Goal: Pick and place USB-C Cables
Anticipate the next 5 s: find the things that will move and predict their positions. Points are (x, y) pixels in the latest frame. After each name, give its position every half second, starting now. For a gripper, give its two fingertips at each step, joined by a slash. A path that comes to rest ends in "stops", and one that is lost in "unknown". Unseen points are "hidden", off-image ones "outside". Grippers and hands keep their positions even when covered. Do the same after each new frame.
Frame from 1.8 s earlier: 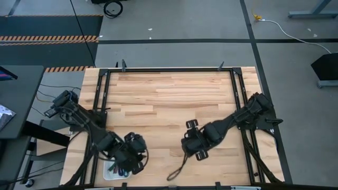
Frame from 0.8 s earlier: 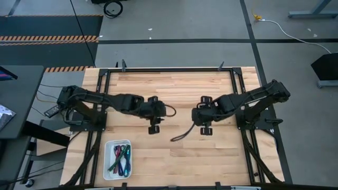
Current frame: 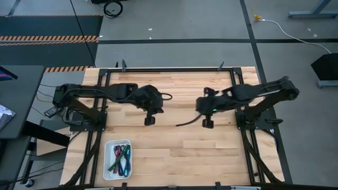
robot's left gripper: (163, 112)/(163, 113) (164, 112)/(164, 112) (163, 105)/(163, 106) (162, 111)/(162, 112) (148, 103)/(148, 103) (143, 104)/(143, 104) (144, 106)/(144, 106) (142, 106)/(142, 106) (137, 106)/(137, 106) (137, 107)/(137, 107) (137, 108)/(137, 109)
robot's right gripper: (196, 111)/(196, 111) (198, 109)/(198, 109) (193, 105)/(193, 104) (196, 104)/(196, 104) (201, 106)/(201, 106) (205, 104)/(204, 103) (204, 103)/(204, 103) (204, 104)/(204, 104) (204, 104)/(204, 104) (205, 106)/(205, 106) (205, 107)/(205, 107)

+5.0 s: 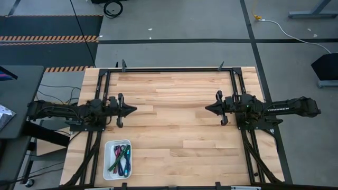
robot's left gripper: (137, 108)/(137, 109) (137, 108)/(138, 108) (137, 107)/(137, 108) (136, 110)/(136, 110) (135, 111)/(135, 111) (135, 111)/(135, 111) (135, 110)/(135, 111) (135, 110)/(135, 110) (135, 110)/(135, 111) (134, 109)/(134, 110) (130, 108)/(130, 110)

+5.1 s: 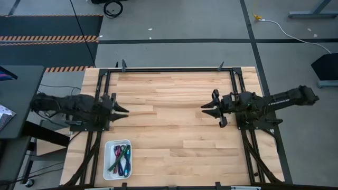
white plastic bin of coloured cables: (118, 160) (118, 160) (118, 160) (126, 152) (137, 141) (148, 131) (158, 129) (168, 126) (171, 124) stops
robot's left gripper: (130, 111)/(129, 115) (117, 131)/(117, 137) (115, 139)/(116, 145) (113, 136)/(114, 141) (124, 131)/(124, 132) (145, 115)/(145, 115) (161, 111)/(161, 111) (175, 107)/(173, 109) (164, 102)/(162, 108) (147, 116)/(147, 121) (151, 129)/(151, 135)
robot's right gripper: (202, 110)/(201, 107) (199, 113)/(198, 105) (200, 116)/(198, 108) (200, 116)/(198, 108) (200, 116)/(198, 108) (196, 116)/(195, 108) (196, 118)/(194, 110) (202, 126)/(200, 119) (199, 126)/(196, 119) (191, 130)/(187, 124) (188, 130)/(184, 125)

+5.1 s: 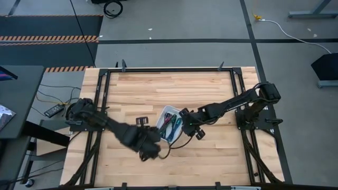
white plastic bin of coloured cables: (170, 124) (170, 124) (172, 121) (174, 117) (177, 116) (177, 114) (175, 115) stops
robot's left gripper: (150, 132)/(151, 138) (145, 142)/(147, 149) (146, 142)/(147, 149) (145, 142)/(147, 149) (145, 142)/(147, 148) (145, 143)/(147, 149) (146, 143)/(147, 149) (146, 145)/(147, 151) (145, 146)/(147, 152) (150, 138)/(151, 143) (168, 121)/(169, 124)
robot's right gripper: (187, 130)/(183, 125) (184, 126)/(181, 122) (183, 127)/(181, 123) (183, 128)/(182, 127) (179, 128)/(179, 128) (179, 126)/(179, 125) (178, 127)/(178, 127) (177, 127)/(177, 126) (177, 128)/(177, 126) (180, 128)/(179, 121) (205, 118)/(204, 111)

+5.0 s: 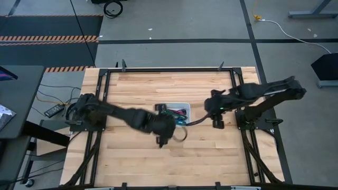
robot's left gripper: (168, 121)/(169, 124) (186, 110)/(186, 110) (164, 104)/(164, 104) (143, 108)/(143, 108) (137, 111)/(137, 111) (134, 114)/(134, 114) (130, 116)/(130, 116) (131, 117)/(131, 117) (131, 112)/(131, 112) stops
robot's right gripper: (205, 118)/(204, 111) (211, 113)/(211, 113) (206, 111)/(206, 111) (210, 111)/(210, 111) (215, 109)/(215, 109) (213, 112)/(213, 112) stops

